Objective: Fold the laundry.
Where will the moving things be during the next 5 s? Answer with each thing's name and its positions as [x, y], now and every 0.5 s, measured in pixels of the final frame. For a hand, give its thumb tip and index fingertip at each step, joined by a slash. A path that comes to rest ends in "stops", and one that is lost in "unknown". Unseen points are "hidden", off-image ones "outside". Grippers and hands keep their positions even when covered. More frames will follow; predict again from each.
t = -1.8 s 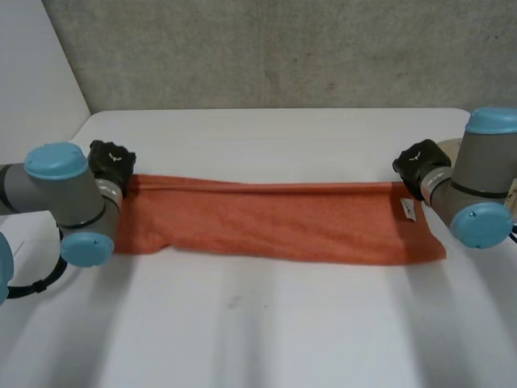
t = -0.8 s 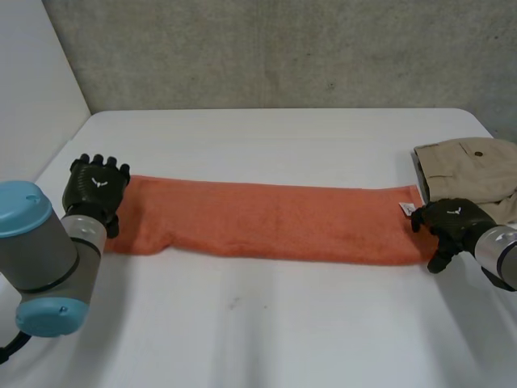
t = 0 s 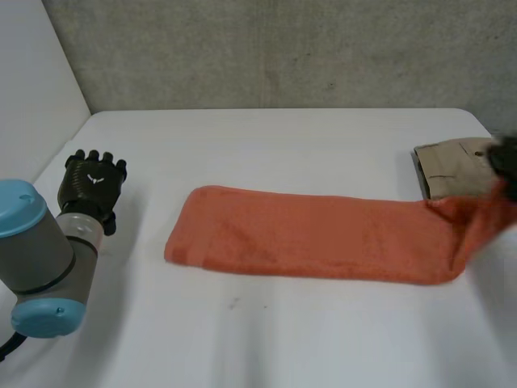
orange towel: [341, 236] [270, 231] [269, 233] [269, 233] [269, 233] [269, 233] [264, 231] [261, 232] [280, 232] [290, 239] [290, 240]
left robot hand: [110, 232]/[122, 162] [113, 228]/[126, 158] [158, 238]/[181, 173] [197, 266]/[225, 220] [200, 259]/[226, 217] [204, 251]/[228, 215] [184, 240]/[204, 207] [168, 258]/[193, 214] [155, 248]/[180, 198] [164, 206]/[180, 141] [244, 206]/[260, 144]
right robot hand: [509, 196]/[496, 173] [246, 202]/[225, 175] [324, 238]/[293, 176] [359, 284]/[333, 220] [360, 285]/[334, 221] [362, 286]/[336, 221] [359, 284]/[335, 219] [346, 282]/[327, 219] [365, 255]/[354, 220] [295, 227]/[275, 202] [332, 224]/[312, 165]

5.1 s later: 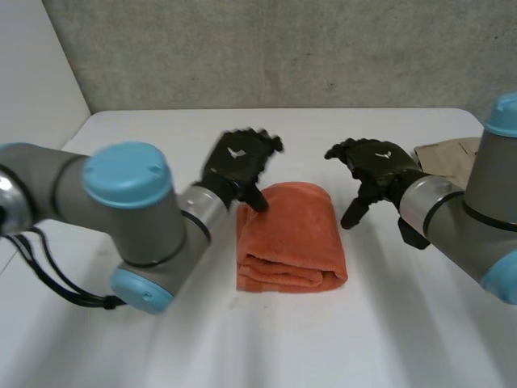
orange towel: [290, 239] [276, 239] [273, 239] [273, 238] [282, 233] [297, 224] [312, 214] [383, 188] [453, 161] [486, 149] [489, 154]
left robot hand: [263, 209]/[280, 148] [240, 250]/[255, 194] [245, 225]/[267, 160] [248, 193]/[278, 122] [244, 194]/[275, 122] [239, 203]/[269, 131] [235, 211]/[263, 141] [231, 217]/[258, 148] [227, 223]/[253, 156] [226, 226]/[251, 159] [225, 227]/[251, 161]
right robot hand: [346, 225]/[327, 157] [313, 258]/[294, 197] [320, 255]/[301, 190] [308, 276]/[286, 204] [301, 283]/[279, 218] [313, 263]/[293, 212] [325, 242]/[308, 205] [394, 209]/[381, 174] [464, 177]/[455, 143] [504, 160]/[494, 126] outside

